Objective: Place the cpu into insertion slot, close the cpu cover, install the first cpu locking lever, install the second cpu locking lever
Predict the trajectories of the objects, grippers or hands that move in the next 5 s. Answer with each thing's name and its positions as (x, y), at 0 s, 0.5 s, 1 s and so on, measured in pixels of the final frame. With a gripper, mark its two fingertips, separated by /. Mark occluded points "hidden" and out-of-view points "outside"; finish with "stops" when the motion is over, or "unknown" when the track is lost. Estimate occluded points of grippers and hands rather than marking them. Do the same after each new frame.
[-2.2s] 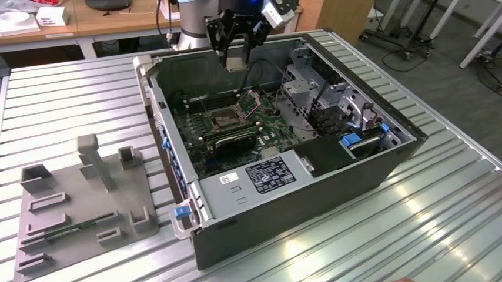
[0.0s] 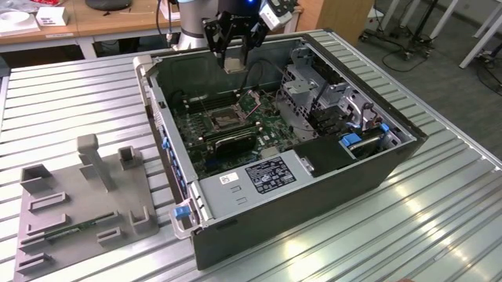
silver CPU chip: (233, 66) (233, 66) (233, 67) (233, 70) (233, 70) (232, 71) (232, 71) (231, 72) (231, 75) stops
gripper: (242, 67)/(223, 70) (242, 67)/(223, 70) (241, 68)/(223, 71) (241, 70)/(223, 74) (241, 71)/(223, 75) (241, 72)/(222, 75) (240, 72)/(221, 75) (239, 72)/(221, 76) (239, 75)/(221, 78) stops

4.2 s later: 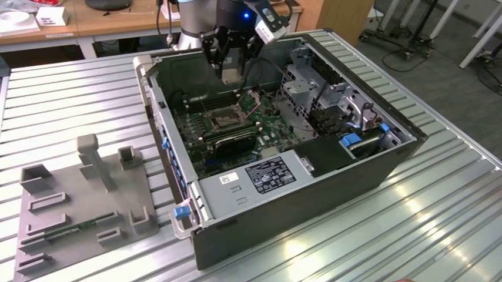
silver CPU chip: (231, 76) (231, 78) (231, 79) (231, 80) (231, 81) (231, 81) (231, 82) (231, 84) (231, 86) stops
gripper: (239, 76)/(221, 80) (239, 78)/(221, 82) (239, 78)/(221, 82) (239, 80)/(221, 84) (238, 81)/(221, 84) (238, 81)/(221, 85) (238, 82)/(221, 85) (238, 83)/(221, 87) (238, 86)/(221, 89) stops

